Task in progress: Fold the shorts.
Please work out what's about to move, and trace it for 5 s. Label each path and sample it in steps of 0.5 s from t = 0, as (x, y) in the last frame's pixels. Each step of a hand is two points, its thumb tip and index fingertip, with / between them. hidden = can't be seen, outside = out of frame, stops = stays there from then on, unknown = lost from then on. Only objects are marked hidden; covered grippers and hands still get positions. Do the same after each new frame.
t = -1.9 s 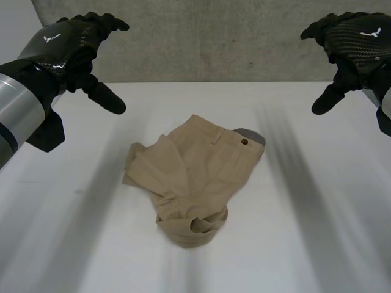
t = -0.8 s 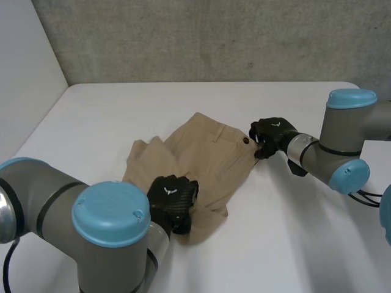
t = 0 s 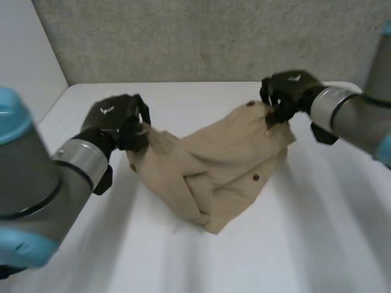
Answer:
khaki shorts: (214, 162) (206, 170) (206, 170) (206, 170) (206, 170) (205, 171) (205, 171) (212, 156) (227, 127) (231, 61) (209, 125)
left robot hand: (143, 144)/(148, 124) (142, 148)/(141, 98) (143, 162)/(145, 124) (145, 176)/(148, 150) (147, 196)/(153, 165) (150, 217)/(158, 177) (159, 220)/(163, 189) (117, 136)/(120, 120) (107, 77)/(109, 63) outside (106, 128)/(110, 117)
right robot hand: (269, 120)/(265, 102) (268, 127)/(255, 81) (265, 136)/(254, 104) (263, 144)/(254, 126) (266, 148)/(259, 133) (272, 150)/(265, 136) (272, 150)/(265, 137) (281, 122)/(276, 109) (294, 64)/(291, 48) outside (272, 117)/(265, 105)

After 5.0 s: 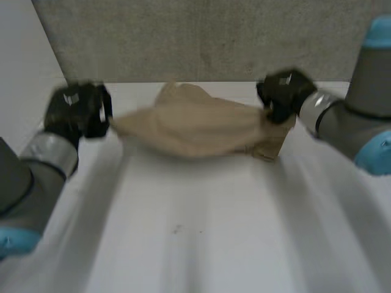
khaki shorts: (209, 125) (214, 166) (217, 182) (220, 190) (221, 191) (219, 189) (218, 184) (227, 189) (238, 177) (239, 169) (239, 166)
left robot hand: (106, 128)/(110, 117) (110, 215)/(115, 206) (107, 200)/(112, 193) (110, 191)/(114, 184) (115, 187)/(119, 180) (116, 185)/(120, 178) (106, 185)/(111, 179) (107, 178)/(112, 173) (156, 130)/(161, 123) (166, 114)/(179, 77) (166, 135)/(184, 84)
right robot hand: (272, 117)/(265, 105) (279, 192)/(271, 179) (285, 204)/(274, 188) (299, 210)/(283, 179) (306, 226)/(288, 188) (306, 240)/(290, 207) (319, 217)/(303, 194) (340, 213)/(320, 192) (320, 164)/(310, 148) (316, 144)/(307, 108) (318, 178)/(303, 127)

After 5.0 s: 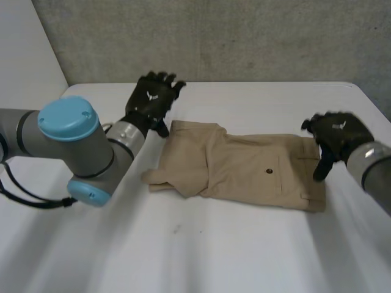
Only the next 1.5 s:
khaki shorts: (239, 166) (239, 166) (261, 170) (255, 164)
left robot hand: (166, 135)/(184, 84) (158, 170)/(174, 125) (152, 167)/(169, 120) (141, 170)/(159, 119)
right robot hand: (318, 178)/(303, 127) (309, 211)/(300, 177) (341, 193)/(335, 176) (248, 187)/(239, 176)

